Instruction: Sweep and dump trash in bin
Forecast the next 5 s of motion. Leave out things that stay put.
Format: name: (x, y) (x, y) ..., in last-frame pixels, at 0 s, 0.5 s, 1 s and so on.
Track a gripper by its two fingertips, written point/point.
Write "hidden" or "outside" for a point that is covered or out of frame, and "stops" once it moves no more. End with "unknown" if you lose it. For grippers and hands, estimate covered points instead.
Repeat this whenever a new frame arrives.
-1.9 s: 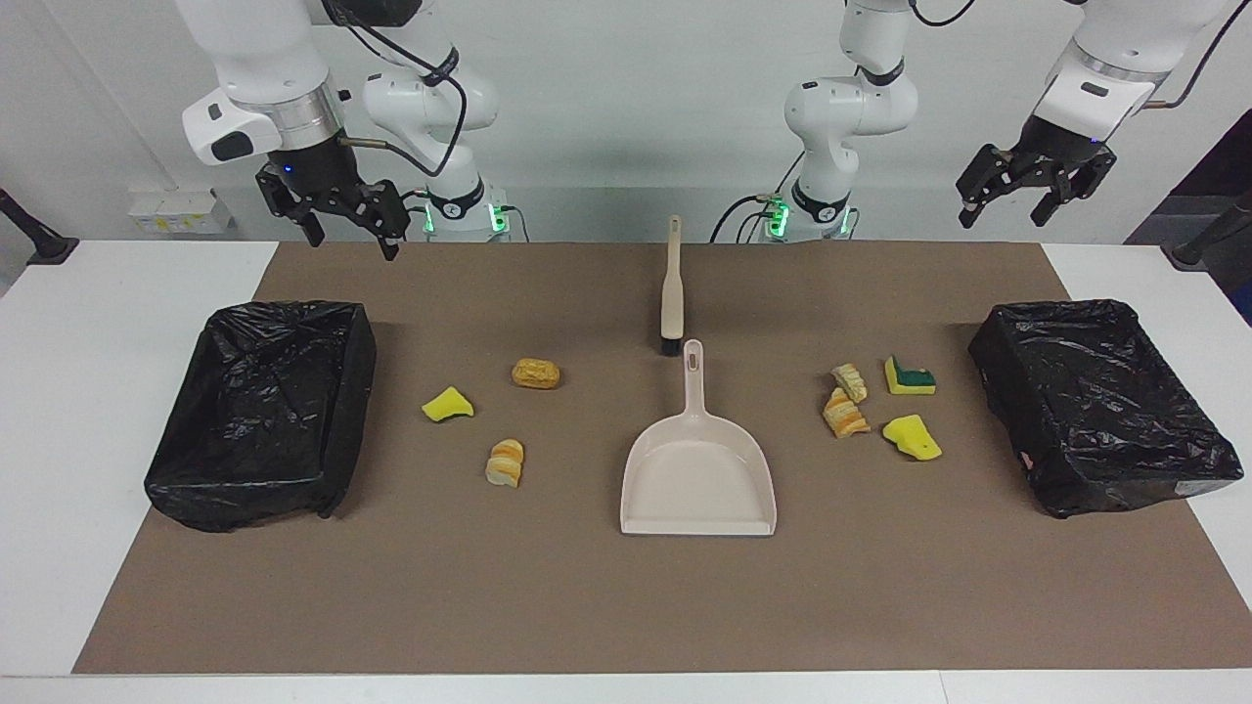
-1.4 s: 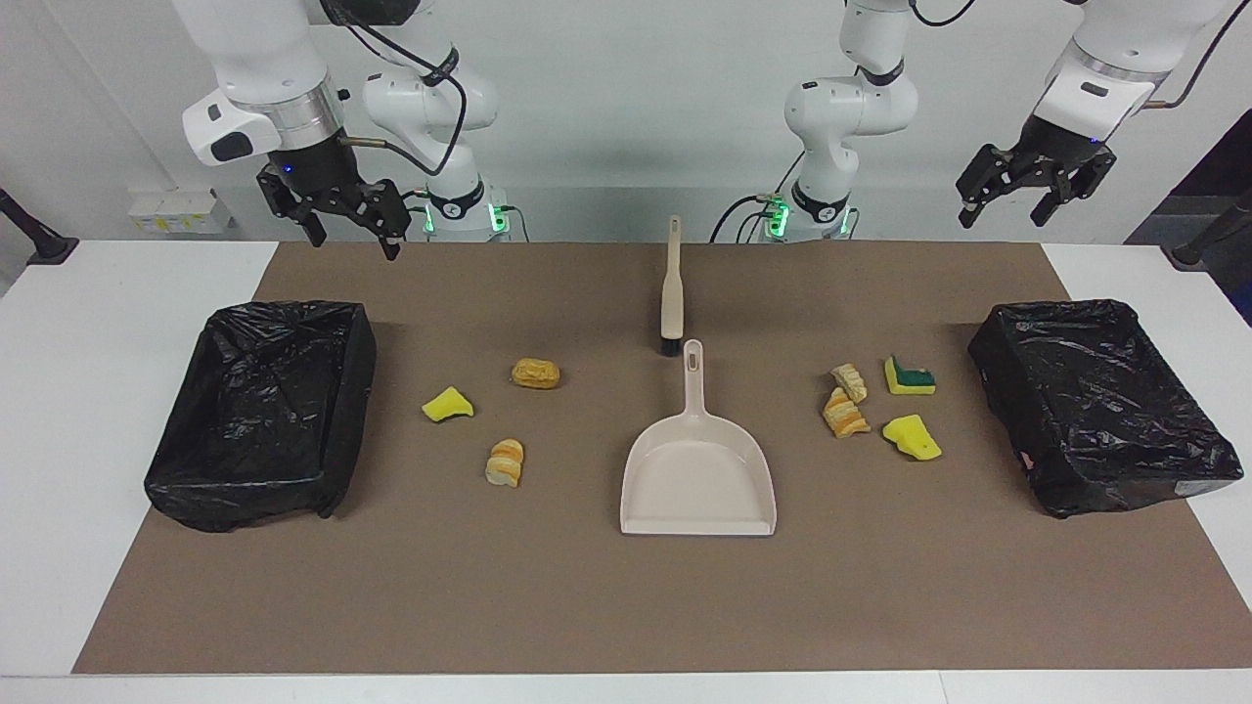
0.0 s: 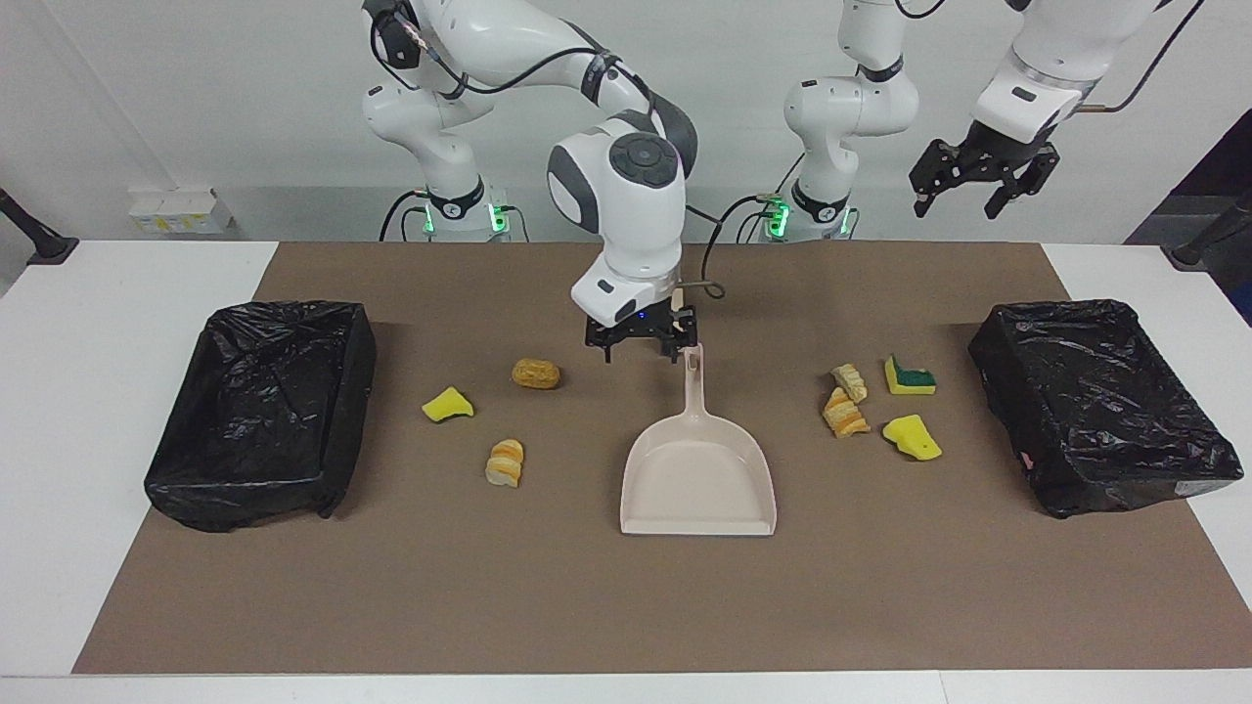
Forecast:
beige dustpan: (696, 465) (696, 465) (698, 466) (696, 476) (678, 484) (663, 481) (657, 460) (655, 437) (659, 432) (671, 435) (678, 426)
beige hand brush: (671, 293) hidden (671, 293) hidden hidden (671, 293) (671, 293) (671, 293) (672, 293) (687, 290) (796, 291)
robot's left gripper: (926, 212)/(992, 212) (916, 202)/(981, 203) (916, 203)/(980, 204) (910, 203)/(975, 206) (831, 187)/(890, 198) (726, 205)/(779, 216) (651, 235)/(699, 242) (644, 246)/(689, 251) (656, 252)/(677, 254) (679, 245)/(692, 246) (766, 222)/(781, 221)
robot's right gripper: (609, 358)/(669, 359) (662, 383)/(716, 382) (679, 399)/(711, 398) (679, 405)/(697, 404) (628, 422)/(645, 415) (595, 437)/(606, 423) (586, 441)/(591, 425) (588, 427)/(588, 410) (592, 432)/(590, 416) (601, 437)/(599, 421) (613, 423)/(613, 407)

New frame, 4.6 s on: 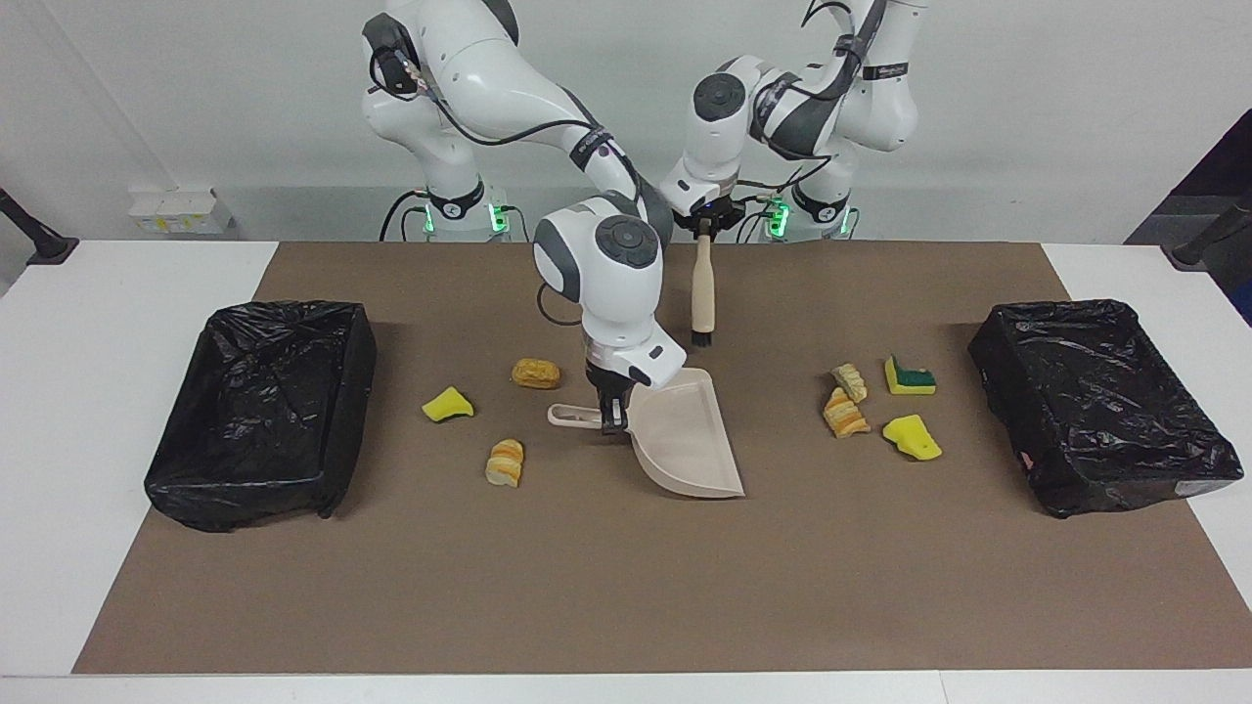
beige dustpan: (675, 430) (679, 424) (684, 420) (690, 418) (695, 418) stops
beige hand brush: (702, 286) (826, 293) (909, 323) (942, 344) (933, 359) (864, 368) (798, 374) (842, 379) (889, 391) (868, 404) (816, 388)
green and yellow sponge piece: (910, 377) (910, 377) (910, 377) (908, 377) (904, 377) (833, 377) (774, 381) (758, 387) (753, 391) stops
yellow sponge piece: (912, 436) (912, 436) (912, 436) (912, 436) (912, 436) (879, 452) (852, 456) (847, 456) (847, 456) (837, 453) (794, 439)
pale bread piece: (849, 381) (849, 381) (849, 381) (849, 381) (849, 381) (807, 391) (745, 392) (718, 391) (706, 391) stops
striped croissant piece: (843, 415) (843, 415) (843, 415) (843, 415) (843, 415) (826, 421) (778, 424) (751, 429) (738, 432) (738, 432) (724, 429)
robot's left gripper: (694, 238)/(707, 239) (801, 232)/(816, 231) (900, 276)/(915, 273) (914, 294)/(927, 290) (906, 312)/(919, 308) (838, 324)/(851, 322) (771, 327)/(784, 327) (789, 317)/(803, 316) (891, 336)/(907, 337) (857, 350)/(872, 351) (785, 327)/(799, 329)
robot's right gripper: (608, 433)/(605, 417) (616, 420)/(616, 404) (623, 414)/(623, 397) (624, 413)/(625, 397) (631, 412)/(631, 396) (639, 414)/(638, 398) stops

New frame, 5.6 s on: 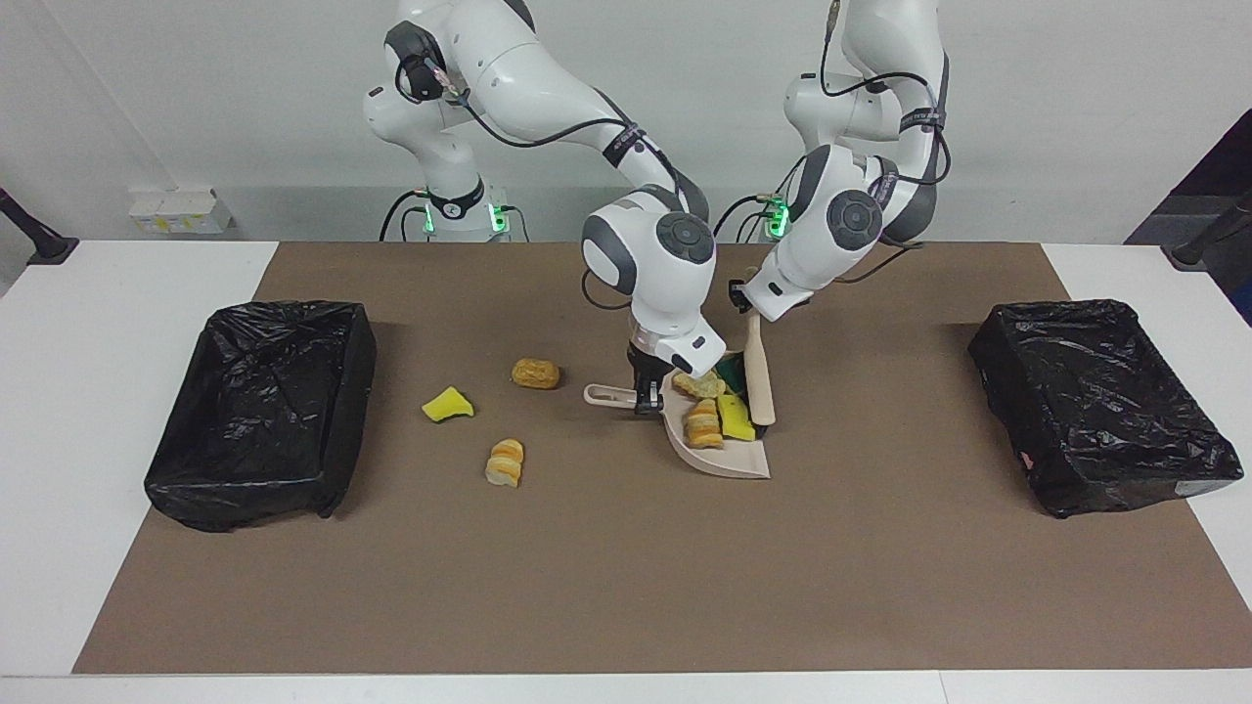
beige dustpan: (704, 415) (704, 415) (703, 416) (693, 418) (672, 417) (619, 398) (497, 370) (344, 354) (245, 351) (201, 357) (216, 369)
beige hand brush: (755, 366) (742, 364) (757, 354) (776, 344) (772, 342) (783, 321) (725, 309) (710, 312) (704, 317) stops
green and yellow sponge piece: (734, 374) (722, 374) (730, 370) (720, 379) (700, 375) (651, 353) (540, 321) (395, 307) (304, 307) (288, 328) (332, 346)
yellow sponge piece: (736, 417) (722, 415) (725, 411) (744, 452) (725, 452) (676, 433) (554, 402) (389, 385) (286, 384) (246, 398) (295, 438)
pale bread piece: (698, 383) (693, 383) (692, 383) (685, 387) (666, 383) (614, 365) (501, 335) (355, 322) (261, 318) (238, 326) (310, 361)
striped croissant piece: (702, 424) (690, 421) (689, 422) (681, 426) (663, 425) (612, 408) (495, 380) (342, 367) (243, 361) (209, 367) (291, 397)
robot's left gripper: (743, 311)/(757, 312) (728, 310)/(742, 311) (745, 301)/(759, 302) (763, 289)/(778, 290) (762, 287)/(777, 289) (774, 262)/(789, 263) (711, 259)/(725, 259) (693, 268)/(706, 268) (690, 273)/(702, 273) (680, 273)/(716, 273) (716, 291)/(764, 286)
robot's right gripper: (641, 413)/(640, 398) (641, 413)/(639, 398) (638, 418)/(636, 402) (627, 423)/(626, 407) (607, 422)/(604, 405) (551, 408)/(549, 391) (419, 381)/(420, 363) (247, 370)/(251, 354) (141, 347)/(148, 331) (88, 328)/(97, 311) (128, 341)/(136, 323)

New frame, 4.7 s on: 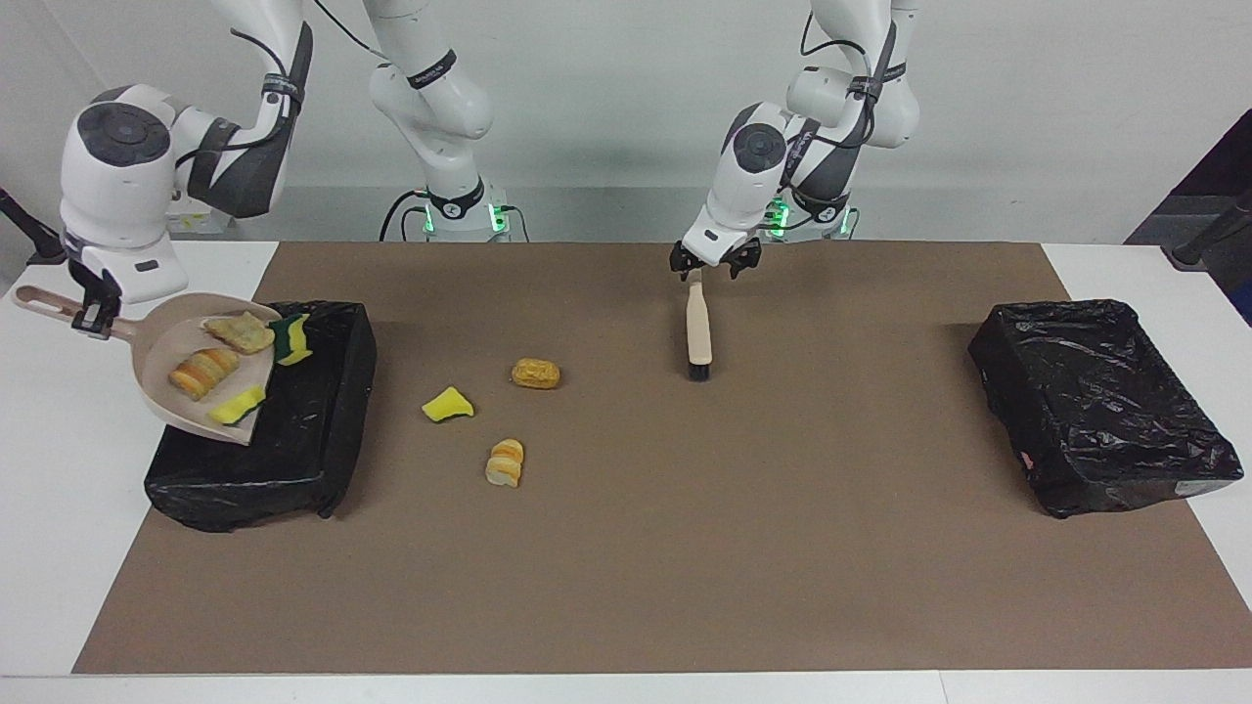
beige dustpan: (190, 360) (202, 364) (169, 351) (200, 355) (349, 383) (508, 431) (621, 466) (695, 480) (707, 476) stops
green and yellow sponge piece: (291, 338) (329, 345) stops
yellow sponge piece: (237, 405) (288, 433) (275, 429) stops
pale bread piece: (239, 330) (318, 369) (331, 381) stops
striped croissant piece: (203, 372) (291, 398) stops
robot's left gripper: (684, 279)/(729, 277) (751, 297)/(802, 292) (846, 302)/(901, 304) (909, 268)/(971, 269) (922, 276)/(986, 278) stops
robot's right gripper: (98, 335)/(107, 318) (123, 336)/(130, 318) (90, 310)/(97, 290) (95, 294)/(105, 276) (260, 331)/(273, 317) (459, 364)/(477, 355) (601, 394)/(621, 391) (688, 408)/(707, 409) (702, 406)/(721, 407) (697, 409)/(732, 411) (654, 411)/(717, 417)

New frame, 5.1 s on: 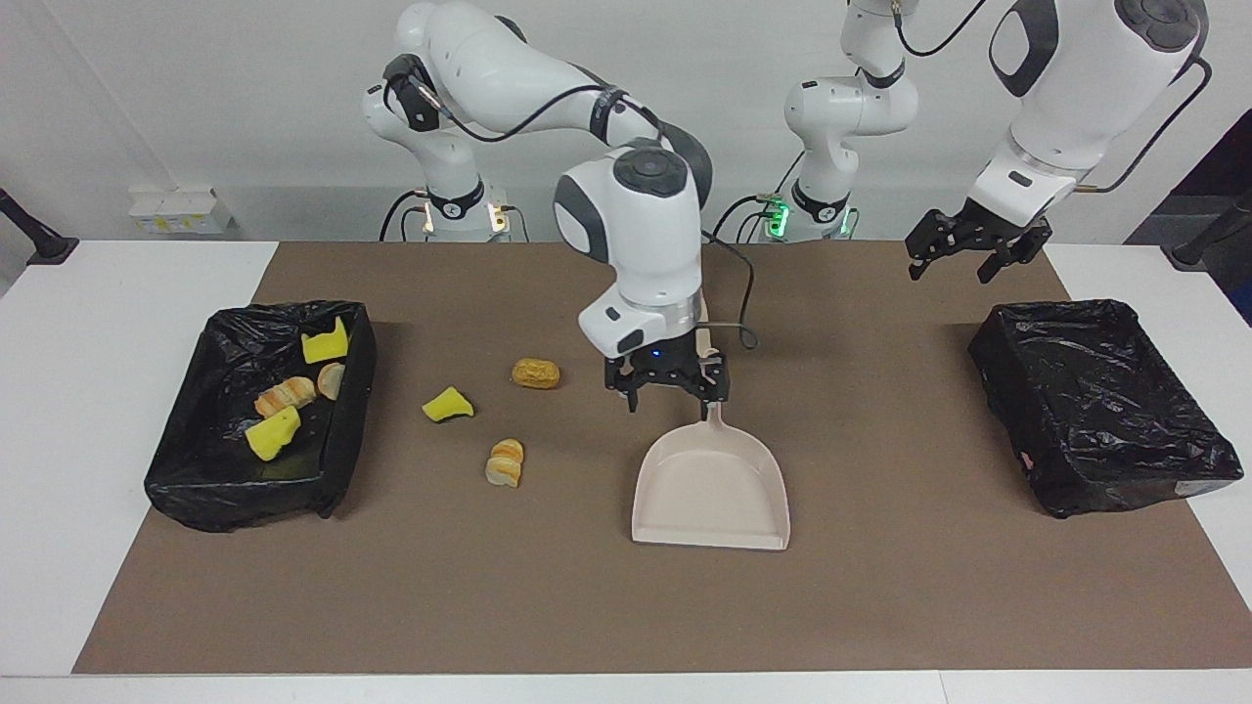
beige dustpan: (710, 475) (710, 475) (710, 475) (710, 475) (710, 475) (710, 475) (710, 475) (716, 479) (727, 486) (777, 456) (808, 407)
beige hand brush: (696, 315) (696, 315) (696, 315) (696, 315) (696, 315) (696, 315) (690, 315) (668, 314) (634, 312) (554, 314) (525, 332)
robot's left gripper: (920, 274)/(983, 276) (910, 282)/(975, 285) (830, 325)/(893, 331) (839, 333)/(903, 338) (790, 377)/(850, 378) (705, 394)/(763, 398) (691, 383)/(745, 387) (692, 382)/(727, 384) (739, 389)/(757, 393) (829, 371)/(847, 381) (920, 335)/(933, 351)
robot's right gripper: (641, 409)/(706, 417) (520, 360)/(585, 374) (601, 264)/(660, 271) (636, 232)/(689, 235) (674, 247)/(722, 252) (679, 267)/(719, 272) (690, 275)/(705, 276) (691, 275)/(704, 276) (646, 266)/(659, 270) (577, 266)/(589, 272) (554, 283)/(564, 292)

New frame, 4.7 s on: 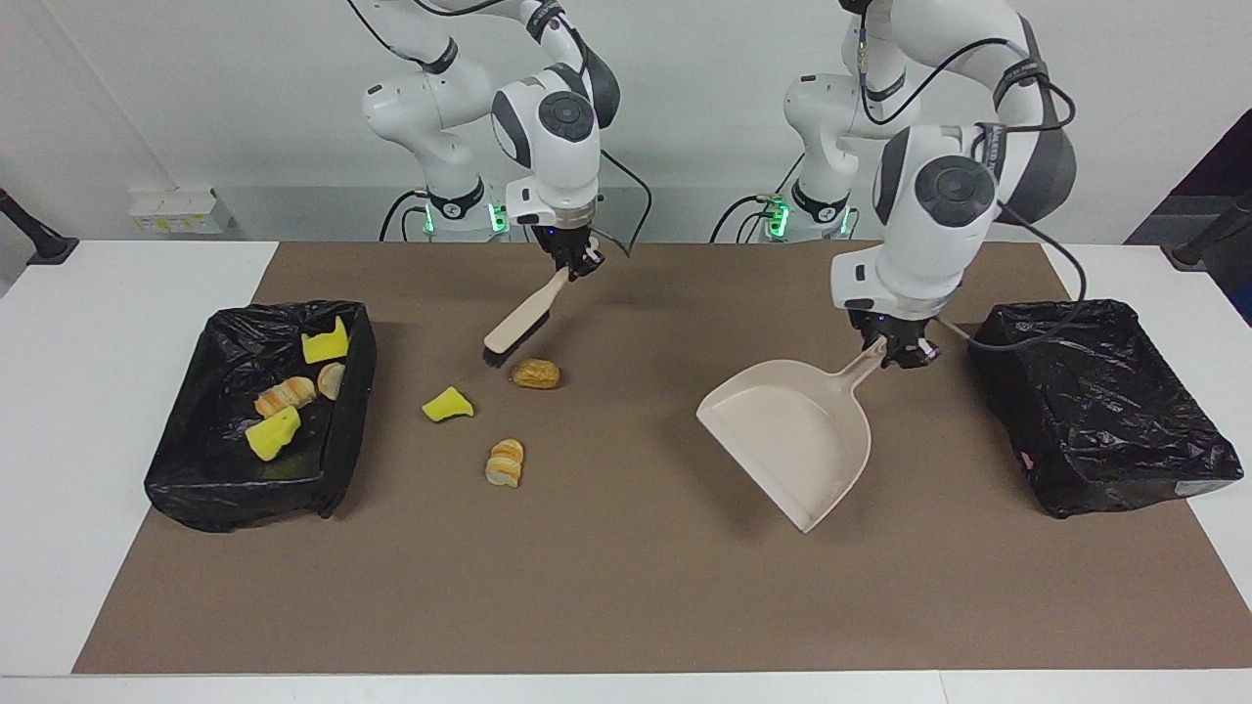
beige dustpan: (794, 432) (817, 392) (773, 381) (751, 376) (749, 379) (749, 384) (749, 393) stops
beige hand brush: (528, 317) (522, 342) (542, 366) (530, 369) (468, 373) (427, 372) (479, 378) (571, 369) (630, 359) (686, 351) (674, 362)
golden bread roll: (536, 374) (536, 374) (562, 398) (573, 410) (571, 409) (571, 409) (571, 409) (601, 412) (661, 408) (718, 405) (726, 401)
yellow sponge piece: (448, 405) (448, 405) (448, 405) (448, 405) (448, 405) (448, 405) (501, 403) (595, 391) (658, 382) (717, 374) (700, 392)
robot's left gripper: (876, 348)/(892, 362) (917, 337)/(928, 353) (868, 340)/(875, 356) (837, 339)/(844, 354) (838, 341)/(845, 355) stops
robot's right gripper: (562, 272)/(573, 279) (562, 303)/(571, 311) (584, 331)/(595, 339) (566, 312)/(578, 319) (493, 314)/(507, 320) (443, 317)/(457, 322) (478, 332)/(492, 336) (565, 321)/(579, 322) (620, 331)/(634, 330) (669, 304)/(683, 301) (663, 301)/(678, 297)

